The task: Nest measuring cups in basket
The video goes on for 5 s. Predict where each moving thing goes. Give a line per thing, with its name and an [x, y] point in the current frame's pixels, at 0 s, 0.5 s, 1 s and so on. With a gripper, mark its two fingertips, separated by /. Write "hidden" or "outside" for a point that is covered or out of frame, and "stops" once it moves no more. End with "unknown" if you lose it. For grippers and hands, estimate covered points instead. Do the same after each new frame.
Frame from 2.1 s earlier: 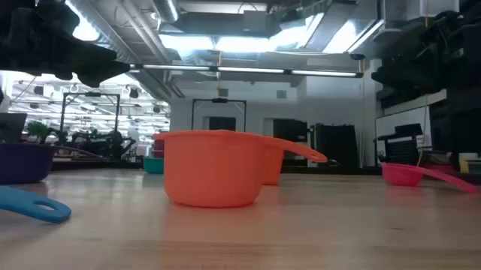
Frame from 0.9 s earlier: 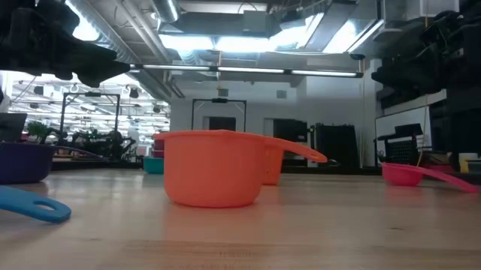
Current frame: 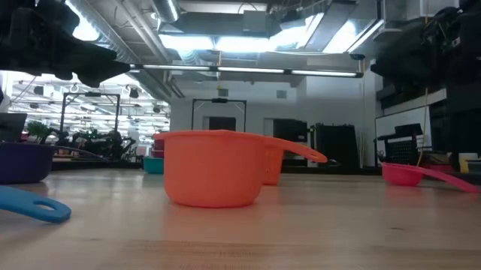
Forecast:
orange measuring cup: [221, 166] [221, 166] [221, 166] [221, 166] [221, 166] [221, 166] [221, 166] [223, 164] [263, 115] [325, 57] [340, 88]
robot's right gripper: [376, 62]/[371, 68] outside/[383, 5] outside outside/[247, 8] [191, 12]/[182, 29] [180, 88]/[170, 99] [183, 149]/[174, 151] [192, 160]/[189, 160] [220, 135]/[220, 135] [313, 44]/[313, 45] [347, 87]/[347, 88]

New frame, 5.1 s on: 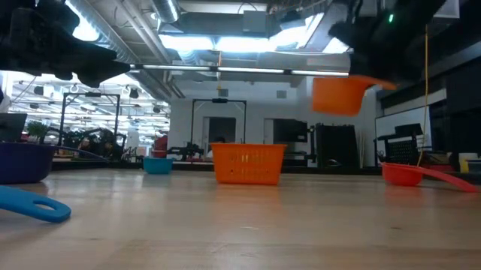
orange measuring cup: [343, 94] [335, 129] [330, 158] [331, 164] stops
robot's right gripper: [343, 99]/[344, 99] [338, 140]/[338, 140] [335, 159]/[335, 159] [335, 161]/[337, 162] [335, 163]/[337, 163] [335, 163]/[337, 163] [334, 163]/[337, 163] [333, 165]/[343, 167] [328, 155]/[341, 159] [322, 109]/[334, 116] [290, 47]/[298, 57]

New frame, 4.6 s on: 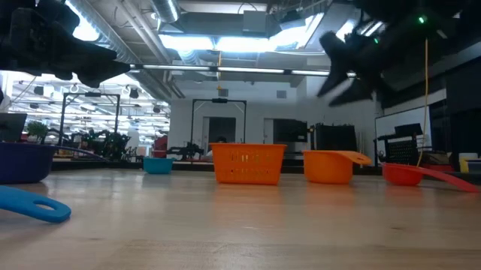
green measuring cup: hidden hidden hidden hidden hidden hidden hidden hidden [287, 78] [335, 56] [327, 100]
robot's right gripper: [317, 96]/[328, 104] [291, 49]/[299, 58] [276, 70]/[283, 78] [249, 107]/[258, 112] [255, 135]/[265, 137] [257, 156]/[267, 158] [261, 162]/[264, 162] [263, 148]/[263, 148] [287, 73]/[287, 73] [355, 65]/[355, 65] [326, 107]/[326, 107]

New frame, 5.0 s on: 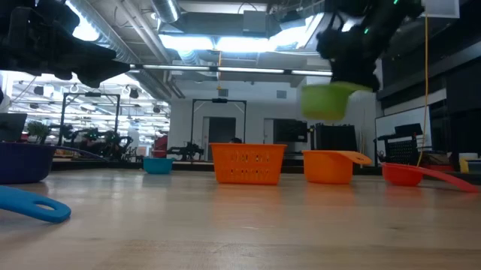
green measuring cup: [327, 100] [330, 134] [332, 140] [333, 157] [333, 161] stops
robot's left gripper: [129, 66]/[116, 55] [129, 67]/[116, 55] [129, 67]/[116, 54] [129, 67]/[116, 54] [128, 40]/[113, 19] [126, 35]/[113, 12] [65, 97]/[66, 79] [18, 123]/[24, 116] [10, 135]/[17, 135] [16, 149]/[23, 153] [15, 153]/[19, 157]
robot's right gripper: [326, 107]/[326, 107] [329, 134]/[330, 134] [330, 139]/[331, 139] [329, 138]/[333, 140] [330, 134]/[334, 136] [340, 111]/[342, 114] stops

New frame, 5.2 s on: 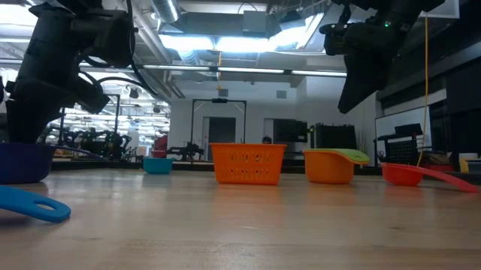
purple measuring cup: [23, 162] [44, 162] [126, 95] [199, 48] [243, 85] [242, 144] [248, 159] [244, 170] stops
robot's left gripper: [18, 154]/[20, 157] [55, 159]/[55, 159] [148, 122]/[148, 122] [211, 53]/[210, 52] [250, 104]/[250, 104] [248, 137]/[247, 137] [261, 137]/[255, 138] [260, 110]/[254, 108] [173, 4]/outside outside outside
robot's right gripper: [341, 110]/[342, 113] [341, 110]/[342, 113] [341, 110]/[342, 113] [343, 109]/[344, 113] [373, 111]/[371, 117] [373, 110]/[371, 117] [369, 108]/[367, 115] [318, 73]/[318, 84] outside/[278, 9] outside/[218, 3] [201, 38]/[187, 52]

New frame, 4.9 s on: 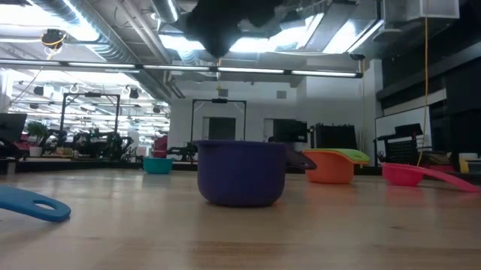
purple measuring cup: [245, 171] [245, 171] [245, 171] [245, 171] [257, 164] [326, 86] [382, 41] [375, 75] [333, 115] [334, 129] [336, 144]
robot's left gripper: outside outside outside outside outside outside [144, 13]/[134, 7] [177, 76]/[169, 72] [193, 80]/[189, 77] stops
robot's right gripper: [201, 22]/[189, 37] [197, 100]/[185, 109] [215, 135]/[202, 142] [225, 156]/[212, 159] [225, 161]/[225, 161] [293, 79]/[292, 79] [359, 39]/[359, 39] [360, 76]/[360, 76] [335, 115]/[335, 115] [344, 133]/[345, 134] [341, 133]/[346, 135]

